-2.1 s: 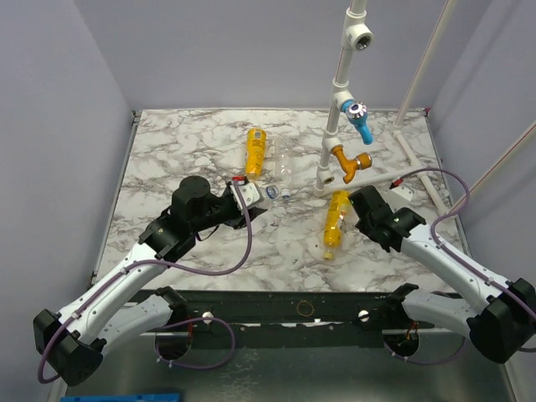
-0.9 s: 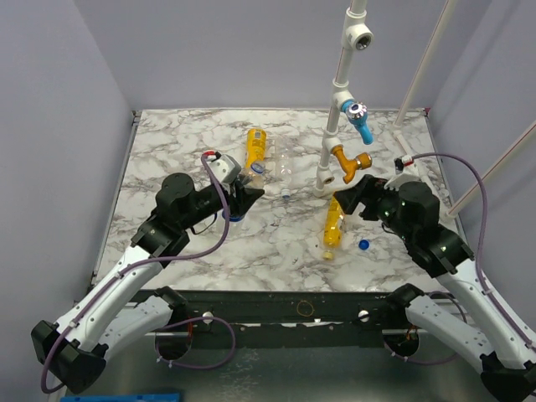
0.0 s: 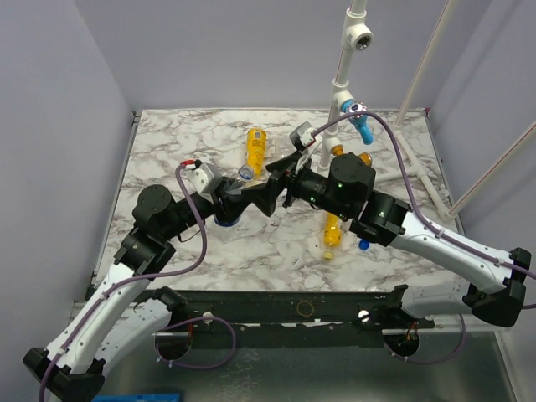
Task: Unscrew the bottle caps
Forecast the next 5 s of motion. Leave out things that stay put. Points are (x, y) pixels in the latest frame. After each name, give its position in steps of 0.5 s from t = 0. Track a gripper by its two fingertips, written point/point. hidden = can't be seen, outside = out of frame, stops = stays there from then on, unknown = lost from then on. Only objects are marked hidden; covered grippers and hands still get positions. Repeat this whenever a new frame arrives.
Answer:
clear Pepsi bottle: (233, 199) (229, 204) (229, 183) (217, 172) (210, 172) stops
robot's left gripper: (249, 183)/(257, 194) (247, 190)/(255, 201) (210, 164)/(239, 186) (170, 165)/(207, 184) (176, 168)/(211, 190) (178, 168)/(212, 190) (180, 168)/(214, 190) (185, 166)/(218, 187) (248, 185)/(266, 208) (299, 214)/(304, 234) (256, 178)/(272, 205)
robot's right gripper: (243, 190)/(265, 168) (228, 174)/(236, 166) (220, 156)/(228, 150) (202, 143)/(209, 138) (192, 152)/(199, 146) (186, 161)/(207, 142) (184, 152)/(207, 131) (199, 168)/(225, 146) (259, 216)/(290, 201) (306, 240)/(341, 232) (310, 232)/(345, 220)

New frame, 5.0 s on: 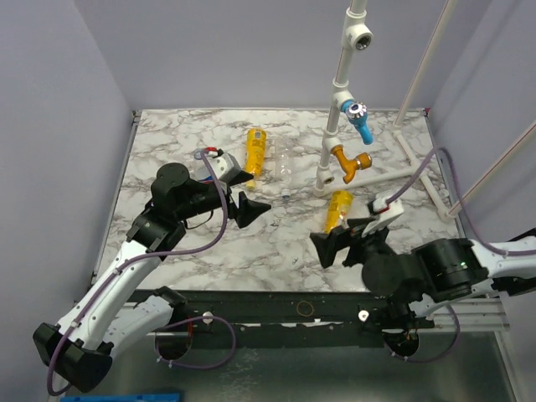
yellow bottle: (255, 155) (255, 155) (255, 155) (255, 155) (256, 155) (258, 155) (257, 136) (238, 88) (210, 71) (228, 81) (253, 135)
yellow bottle cap: (250, 185) (250, 185) (250, 185) (250, 185) (249, 184) (248, 183) (245, 173) (234, 145) (220, 137) (228, 146) (239, 183)
robot's left gripper: (256, 178)/(272, 206) (258, 167)/(278, 181) (258, 154)/(281, 161) (258, 149)/(276, 154) (249, 150)/(266, 155) (247, 155)/(262, 159) (257, 142)/(272, 146) (230, 87)/(248, 90) (198, 69)/(218, 72) (221, 84)/(238, 83) (249, 139)/(260, 133)
robot's right gripper: (309, 234)/(345, 221) (297, 206)/(336, 188) (350, 152)/(397, 140) (406, 122)/(452, 116) (398, 132)/(443, 123) (383, 140)/(427, 128) (367, 146)/(411, 130) (297, 162)/(347, 134) (234, 145)/(272, 111) (260, 177)/(283, 142) (242, 194)/(251, 166)

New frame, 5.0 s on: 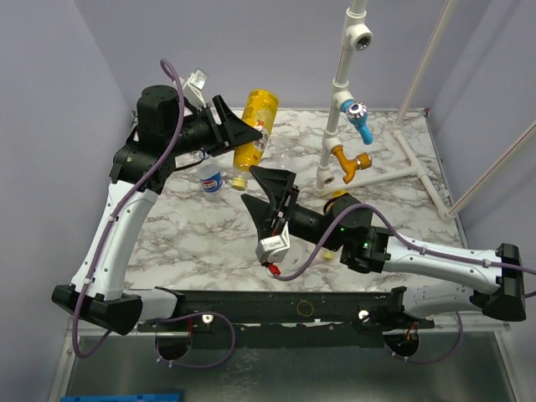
yellow bottle: (254, 136) (250, 139) (247, 142) (242, 142) (256, 141) (252, 147) (233, 164) (223, 177) (224, 182) (221, 169) (216, 159)
yellow bottle cap: (240, 183) (233, 187) (230, 189) (225, 185) (246, 163) (263, 136) (251, 138) (239, 150) (241, 152) hidden (220, 116)
robot's left gripper: (249, 139)/(260, 133) (246, 142)/(257, 136) (243, 146)/(254, 139) (231, 147)/(252, 139) (194, 102)/(226, 129) (216, 146)/(235, 194) (227, 130)/(245, 174) (238, 156)/(248, 196) (241, 174)/(247, 193) (229, 160)/(239, 176) (219, 148)/(233, 161)
robot's right gripper: (242, 194)/(250, 167) (234, 193)/(234, 177) (224, 184)/(224, 179) (219, 179)/(221, 171) (233, 161)/(242, 148) (260, 120)/(274, 107) (225, 146)/(236, 134) (220, 152)/(230, 141) (224, 153)/(236, 142) (216, 120)/(251, 105) (216, 123)/(232, 116)

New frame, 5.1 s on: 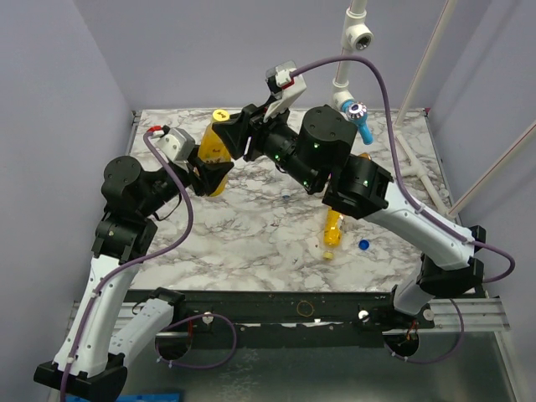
yellow bottle: (214, 157) (220, 159) (221, 162) (225, 167) (229, 172) (233, 178) (236, 197) (239, 212) (234, 178) (231, 173) (230, 173)
yellow bottle cap: (220, 116) (224, 117) hidden hidden hidden hidden hidden (247, 171) (240, 142) hidden hidden
robot's left gripper: (220, 149)/(233, 161) (224, 153)/(236, 164) (227, 154)/(239, 166) (229, 155)/(241, 167) (230, 158)/(242, 169) (239, 158)/(250, 170) (249, 170)/(254, 180) (256, 202)/(253, 215) (242, 160)/(249, 172) (238, 157)/(246, 167) (238, 156)/(246, 167)
robot's right gripper: (215, 122)/(230, 115) (212, 118)/(230, 109) (215, 112)/(230, 105) (211, 114)/(221, 110) (211, 117)/(220, 112) (211, 131)/(219, 125) (216, 143)/(222, 135) (224, 184)/(224, 171) (235, 116)/(252, 100) (215, 130)/(229, 118) (216, 129)/(223, 122)

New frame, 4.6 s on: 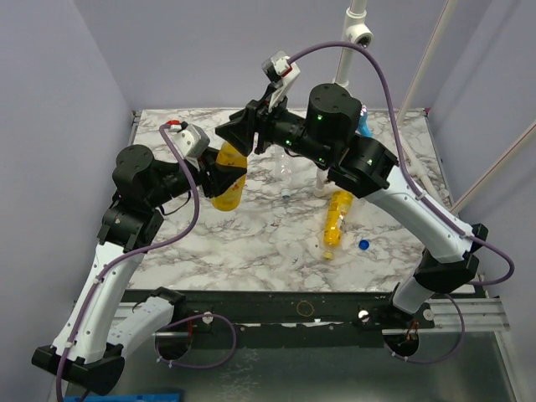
yellow bottle: (230, 173) (229, 173) (229, 173) (239, 204) (241, 205) (233, 172) (230, 171) (232, 174) (236, 195) (238, 207) (235, 176)
yellow bottle cap: hidden hidden hidden (243, 164) (248, 164) hidden hidden hidden hidden (245, 178) hidden
robot's left gripper: (238, 157)/(246, 167) (238, 157)/(245, 167) (237, 157)/(245, 167) (255, 190)/(255, 204) (257, 194)/(256, 207) (241, 155)/(249, 166) (238, 153)/(246, 163) (238, 154)/(246, 163) (253, 183)/(255, 196) (257, 196)/(256, 210) (243, 159)/(250, 169)
robot's right gripper: (215, 130)/(227, 119) (216, 129)/(223, 122) (213, 131)/(220, 124) (223, 172)/(223, 160) (225, 170)/(228, 144) (218, 120)/(235, 105) (211, 127)/(228, 113) (213, 129)/(221, 122) (219, 167)/(220, 155) (224, 172)/(226, 142) (216, 125)/(229, 110)

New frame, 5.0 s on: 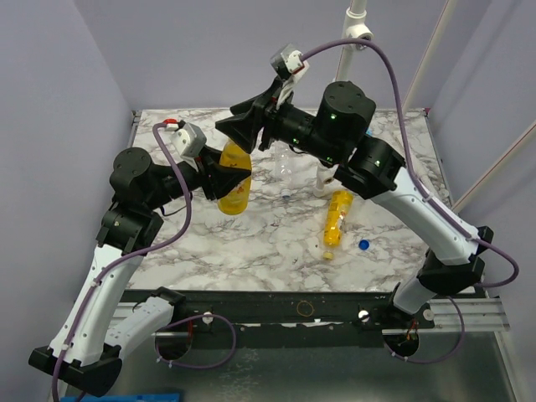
yellow bottle: (234, 176) (235, 179) (242, 201) (240, 206) (235, 173) (231, 170) (234, 190) (240, 211) (240, 188) (232, 174) (233, 180)
yellow bottle cap: hidden hidden hidden (251, 173) hidden hidden hidden (250, 184) hidden hidden hidden
robot's left gripper: (243, 159)/(250, 169) (241, 157)/(249, 167) (258, 200)/(256, 214) (258, 190)/(258, 203) (242, 155)/(250, 166) (239, 151)/(247, 161) (250, 171)/(255, 183) (256, 212)/(253, 227) (250, 167)/(255, 180) (241, 157)/(249, 168) (242, 158)/(249, 169)
robot's right gripper: (215, 125)/(229, 110) (214, 127)/(221, 119) (228, 185)/(226, 171) (224, 165)/(231, 129) (218, 123)/(234, 108) (216, 128)/(230, 115) (223, 148)/(227, 139) (240, 206)/(231, 180) (218, 132)/(236, 108) (221, 131)/(233, 120) (223, 130)/(230, 123)

